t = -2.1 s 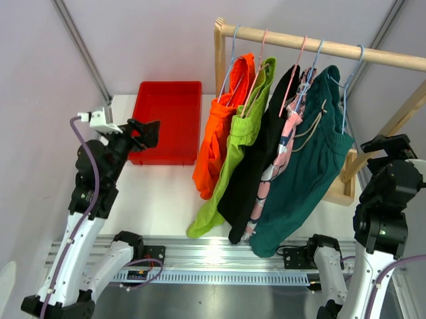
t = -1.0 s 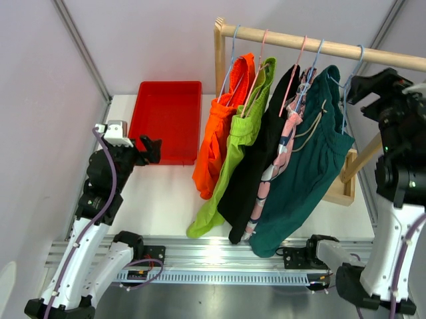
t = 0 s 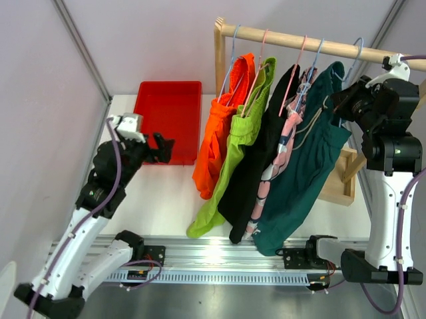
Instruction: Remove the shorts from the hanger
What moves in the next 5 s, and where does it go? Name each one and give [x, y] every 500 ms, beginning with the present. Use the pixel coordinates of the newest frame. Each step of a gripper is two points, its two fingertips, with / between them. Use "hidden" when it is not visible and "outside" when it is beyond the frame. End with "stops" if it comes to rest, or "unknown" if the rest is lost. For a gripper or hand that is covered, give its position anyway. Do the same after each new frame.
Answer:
teal shorts: [300, 160] [306, 157] [308, 158] [308, 160] [306, 165] [302, 170] [296, 186] [286, 210] [244, 204] [198, 193] [173, 164]
pink patterned shorts: [280, 154] [282, 154] [282, 153] [282, 153] [284, 153] [282, 153] [281, 153] [278, 153] [277, 151] [276, 148] [274, 146]
black shorts: [258, 159] [259, 159] [259, 159] [260, 158] [260, 158] [260, 158] [259, 158] [257, 156] [259, 147] [260, 136] [259, 130]
blue wire hanger: [344, 84] [354, 80] [357, 86] [358, 93] [354, 109] [352, 140] [353, 156] [352, 148] [356, 129] [361, 111] [362, 109]
robot's left gripper: [149, 135]/[174, 139] [257, 116]/[282, 144] [314, 166]/[331, 196] [328, 178]/[335, 188] [314, 208]/[314, 208] [308, 218]/[308, 218] [309, 181]/[309, 181] [288, 256]/[288, 256] [239, 231]/[239, 231] [186, 145]/[186, 145] [153, 97]/[153, 97]
robot's right gripper: [335, 95]/[335, 95] [346, 97]/[346, 97] [346, 99]/[346, 99] [347, 101]/[347, 101] [346, 104]/[346, 104] [343, 122]/[343, 122] [354, 151]/[354, 151] [343, 141]/[343, 141] [362, 100]/[362, 100] [361, 94]/[361, 94] [359, 102]/[359, 102]

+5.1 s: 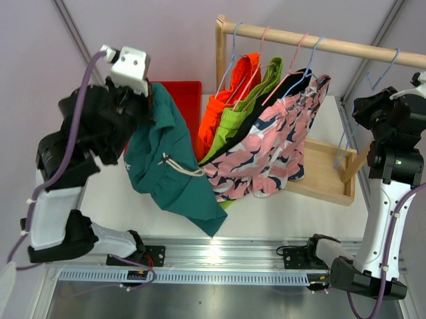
teal shorts: [170, 158] [162, 125] [170, 121] [187, 136] stops
pink patterned shorts: [273, 146] [266, 145] [264, 145] [264, 145] [264, 145] [264, 145] [264, 145] [265, 145] [271, 143] [291, 140] [310, 139]
black shorts: [258, 130] [256, 128] [255, 128] [255, 129] [255, 129] [255, 129] [255, 129] [255, 129] [255, 131] [256, 137] [262, 138]
blue wire hanger: [362, 110] [361, 110] [363, 109] [366, 108] [364, 110] [373, 111] [370, 100] [373, 103] [372, 104] [369, 106] [363, 109]
blue wire hanger: [304, 76] [303, 76] [303, 76] [303, 76] [303, 76] [303, 76] [303, 76] [304, 76] [307, 75] [323, 74] [347, 75]
robot's left gripper: [152, 86]/[152, 86] [132, 40]/[132, 40] [161, 41]/[163, 41] [134, 62]/[158, 55] [111, 72]/[139, 62] [129, 123]/[155, 119] [134, 133]/[159, 129] [135, 134]/[160, 130] [135, 134]/[160, 131] [158, 123]/[184, 128] [221, 121]/[241, 143]
robot's right gripper: [358, 102]/[358, 102] [358, 101]/[358, 101] [345, 111]/[358, 121] [344, 118]/[365, 136] [365, 96]/[390, 113] [343, 76]/[358, 88] [284, 90]/[299, 98] [281, 87]/[293, 93] [284, 86]/[284, 87] [302, 93]/[302, 93] [317, 91]/[317, 91]

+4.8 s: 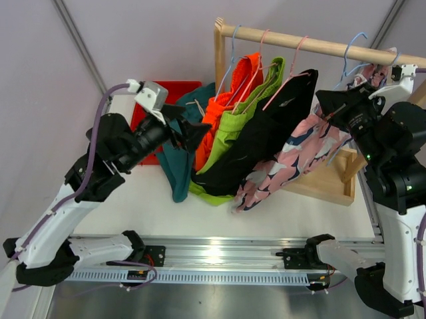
pink patterned shorts: [310, 140] [310, 138] [304, 146] [301, 146] [300, 147] [298, 158] [308, 153] [308, 152] [323, 157] [308, 179] [295, 194]
blue wire hanger: [363, 110] [363, 108] [364, 110] [371, 113] [369, 113] [366, 112] [364, 110] [362, 111] [373, 105] [370, 93] [380, 104]
blue wire hanger: [348, 76] [343, 72] [342, 78] [341, 78] [341, 75] [334, 89] [328, 98] [326, 94] [327, 90] [324, 113] [312, 108]
robot's left gripper: [188, 109]/[212, 125] [263, 142]/[279, 165] [277, 143]/[294, 165] [274, 149]/[295, 176] [283, 158]/[286, 162] [278, 177]/[278, 177] [265, 217]/[265, 218] [256, 215]/[256, 215] [272, 229]/[272, 229] [287, 197]/[287, 197] [273, 207]/[273, 207]
robot's right gripper: [320, 91]/[320, 91] [312, 90]/[312, 90] [315, 96]/[315, 96] [313, 98]/[313, 98] [314, 94]/[314, 94] [305, 105]/[305, 105] [309, 100]/[309, 100] [315, 88]/[315, 88] [318, 75]/[318, 75] [303, 104]/[303, 104] [306, 94]/[306, 94]

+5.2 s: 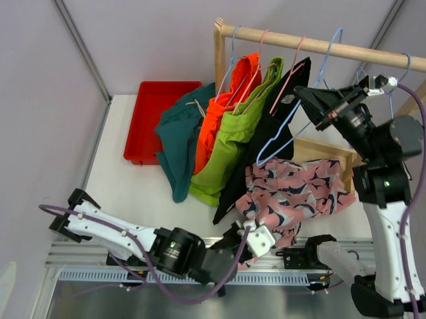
pink patterned shorts: [292, 198] [254, 213] [205, 201] [156, 169] [146, 130] [154, 124] [152, 131] stops
blue wire hanger: [385, 110] [382, 110] [385, 115] [385, 122] [385, 125] [385, 129] [381, 127] [383, 128] [385, 123] [388, 115] [382, 115]
blue wire hanger: [308, 103] [320, 88] [316, 107] [322, 112] [329, 110] [334, 112] [337, 110] [338, 106] [337, 108] [335, 94] [323, 98]
robot's left gripper: [261, 226]/[261, 226] [213, 204]/[213, 204] [161, 150]/[161, 150] [141, 87]/[141, 87] [130, 29]/[130, 29] [146, 49]/[173, 50] [137, 81]/[165, 79] [133, 125]/[160, 124] [137, 133]/[163, 133] stops
robot's right gripper: [296, 88]/[296, 88] [318, 72]/[318, 72] [315, 97]/[315, 97] [314, 104]/[314, 104] [305, 113]/[299, 130] [307, 127]/[308, 141] [328, 138]/[337, 146] [339, 100]/[352, 111] [290, 80]/[305, 90] [282, 93]/[296, 103] [276, 88]/[289, 96]

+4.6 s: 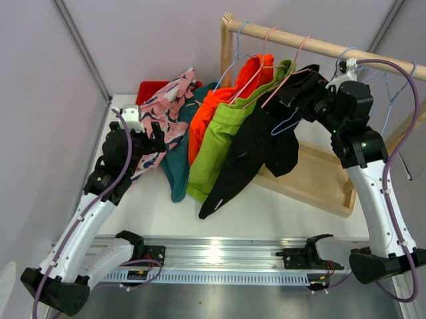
black shorts: [262, 142] [263, 142] [265, 140] [272, 133] [278, 127] [276, 128] [276, 136] [274, 145] [274, 151] [267, 166] [250, 190]
blue wire hanger: [386, 116] [380, 115] [375, 112] [374, 109] [375, 111] [376, 113] [376, 115] [375, 115] [376, 116] [379, 119] [384, 121]
blue wire hanger: [326, 94] [321, 100] [314, 101] [309, 99] [310, 101] [309, 101] [311, 103] [314, 103] stops
pink wire hanger: [289, 76] [290, 76] [290, 76] [293, 69] [296, 58] [297, 60] [301, 65] [297, 83] [294, 97] [293, 104] [293, 103]
robot's left gripper: [137, 132]/[163, 132] [137, 132]/[163, 132] [138, 133]/[164, 132] [154, 126]/[181, 133] [212, 120]/[233, 144] [255, 151]/[268, 179] [275, 166]/[275, 166] [260, 201]/[260, 201] [258, 213]/[258, 213] [264, 163]/[264, 163] [246, 184]/[246, 184]
robot's right gripper: [279, 92]/[292, 101] [280, 86]/[293, 95] [270, 81]/[280, 88] [278, 87]/[278, 87] [280, 70]/[280, 70] [280, 71]/[280, 71] [287, 78]/[287, 78] [286, 80]/[286, 80] [284, 82]/[284, 82] [286, 107]/[286, 107] [278, 90]/[278, 90]

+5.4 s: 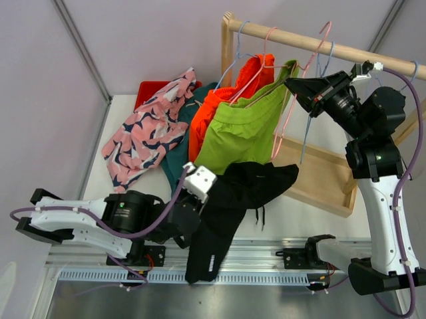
black shorts: [232, 206] [202, 197] [189, 202] [181, 194] [156, 171] [139, 146] [140, 140] stops
blue wire hanger: [389, 120] [390, 118] [387, 116] [386, 116] [388, 113] stops
blue wire hanger: [316, 101] [310, 98] [311, 93] [311, 92] [313, 94] [319, 92] [320, 90] [315, 91] [321, 91] stops
pink wire hanger: [298, 92] [298, 88] [305, 84] [309, 94] [302, 103] [305, 89] [309, 80] [309, 87] [311, 92] [305, 88] [304, 88]
robot's left gripper: [206, 191]/[206, 191] [156, 159]/[156, 159] [162, 152]/[162, 152] [150, 144]/[150, 144] [123, 116]/[123, 116] [119, 87]/[119, 87] [116, 47]/[117, 47] [135, 108]/[157, 105] [103, 83]/[133, 77] [120, 125]/[147, 123] [117, 138]/[144, 136]
robot's right gripper: [287, 80]/[287, 80] [288, 82]/[288, 82] [296, 66]/[296, 66] [297, 84]/[297, 84] [292, 97]/[292, 97] [293, 84]/[293, 84] [301, 70]/[301, 70] [297, 81]/[297, 81] [320, 81]/[320, 102] [337, 80]/[342, 98] [283, 41]/[290, 54]

